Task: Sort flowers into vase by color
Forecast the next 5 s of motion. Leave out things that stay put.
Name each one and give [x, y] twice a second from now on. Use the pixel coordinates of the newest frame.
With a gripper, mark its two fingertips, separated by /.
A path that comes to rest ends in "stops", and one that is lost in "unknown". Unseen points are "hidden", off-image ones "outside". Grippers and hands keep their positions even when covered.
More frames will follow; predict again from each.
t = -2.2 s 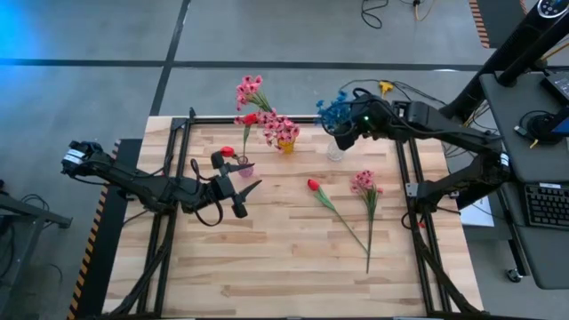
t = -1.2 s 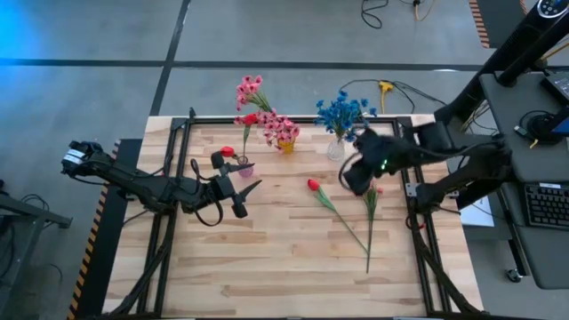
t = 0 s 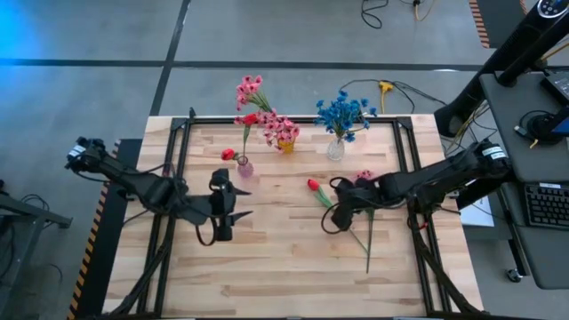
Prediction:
red tulip: [335, 212] [335, 212] [334, 212] [338, 209] [310, 210] [303, 214] [296, 220] [293, 221] [289, 223] [277, 217] [255, 195]
robot's left gripper: [251, 195]/[252, 210] [247, 203]/[249, 218] [247, 204]/[250, 218] [248, 205]/[251, 220] [250, 207]/[253, 222] [256, 209]/[258, 224] [284, 210]/[286, 225] [299, 221]/[300, 236] [298, 224]/[298, 225] [291, 217]/[291, 217] [263, 190]/[263, 190]
robot's right gripper: [335, 212]/[341, 203] [327, 207]/[332, 197] [324, 207]/[329, 198] [325, 203]/[325, 203] [302, 205]/[302, 205] [295, 214]/[295, 214] [290, 218]/[290, 218] [286, 220]/[286, 220] [285, 221]/[285, 219] [288, 226]/[285, 213] [295, 214]/[294, 200]

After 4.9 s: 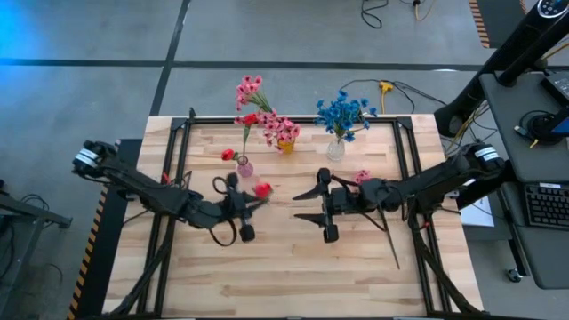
red tulip: [261, 202] [231, 169] [227, 159] [229, 155] [231, 151] [234, 148] [234, 148] [235, 149] [238, 153] [239, 157] [239, 162]
robot's left gripper: [271, 200]/[271, 200] [241, 176]/[241, 176] [236, 162]/[236, 162] [236, 154]/[236, 154] [237, 150]/[237, 150] [238, 148]/[238, 148] [238, 148]/[238, 148] [237, 149]/[237, 149] [240, 151]/[240, 151] [240, 151]/[242, 153] [239, 153]/[246, 159]

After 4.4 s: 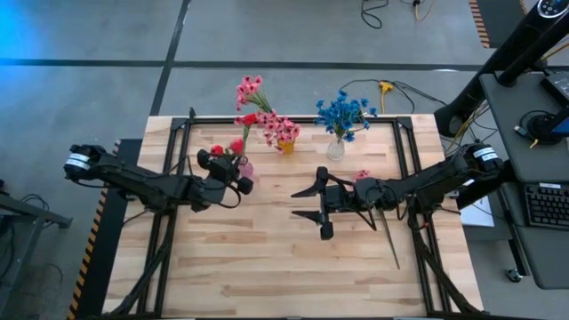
red tulip: [239, 156] [239, 161] [239, 165] [244, 168] [250, 169] stops
pink flower sprig: [377, 212] [377, 212] [377, 212] [377, 212] [377, 212] [377, 212] [377, 212] [377, 212] [376, 212] [360, 208] [322, 196]
robot's left gripper: [240, 151]/[241, 152] [240, 152]/[246, 157] [235, 155]/[243, 163] [232, 164]/[240, 172] [229, 176]/[235, 185] [225, 185]/[231, 196] [224, 186]/[230, 198] [224, 187]/[230, 198] [227, 190]/[233, 201] [227, 189]/[232, 201] [225, 181]/[231, 192]
robot's right gripper: [292, 210]/[292, 197] [292, 211]/[292, 197] [293, 211]/[293, 198] [293, 211]/[293, 198] [297, 207]/[298, 196] [327, 204]/[333, 197] [361, 211]/[370, 207] [372, 210]/[382, 205] [375, 211]/[382, 207] [376, 210]/[376, 209] [323, 204]/[323, 204]

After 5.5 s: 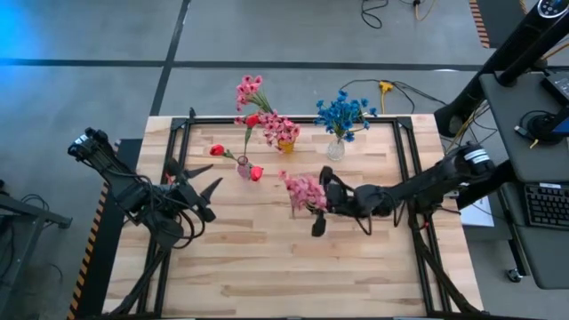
pink flower sprig: [303, 195] [301, 175] [301, 157] [299, 146] [297, 142] [295, 137] [290, 135] [289, 134] [289, 132] stops
robot's right gripper: [291, 195]/[292, 195] [288, 166]/[288, 166] [290, 144]/[290, 144] [293, 130]/[293, 130] [291, 127]/[291, 127] [292, 125]/[292, 125] [285, 124]/[285, 123] [286, 122]/[286, 122] [286, 121]/[286, 121] stops

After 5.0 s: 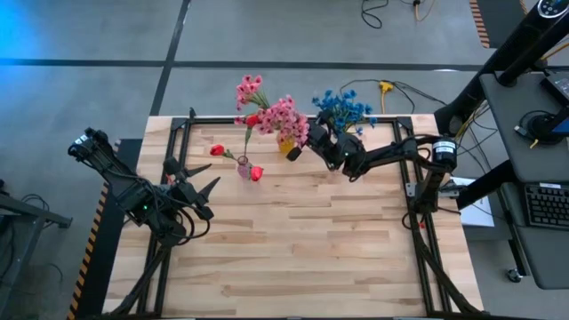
pink flower sprig: [290, 129] [290, 128] [290, 127] [291, 127] [291, 138] [285, 145] [284, 148] [288, 148] stops
robot's right gripper: [287, 117]/[287, 117] [287, 116]/[287, 116] [287, 117]/[287, 117] [286, 118]/[289, 115] [283, 124]/[290, 117] [276, 128]/[284, 119] [275, 130]/[283, 121] [280, 135]/[290, 123] [283, 138]/[292, 126] [284, 135]/[291, 127] [284, 132]/[289, 126]

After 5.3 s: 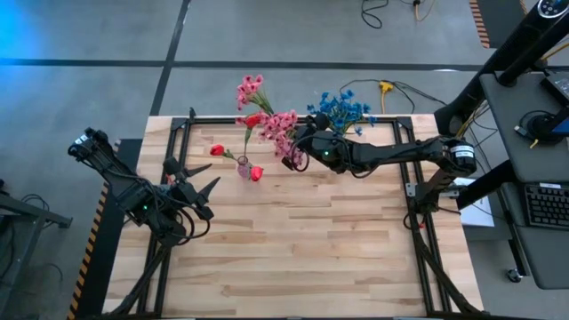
robot's right gripper: [284, 131]/[289, 126] [285, 130]/[289, 125] [283, 132]/[290, 124] [285, 135]/[295, 122] [290, 138]/[300, 124] [292, 141]/[302, 126] [294, 145]/[303, 129] [302, 145]/[311, 128] [316, 158]/[325, 143] [309, 172]/[318, 159] [295, 162]/[304, 151]

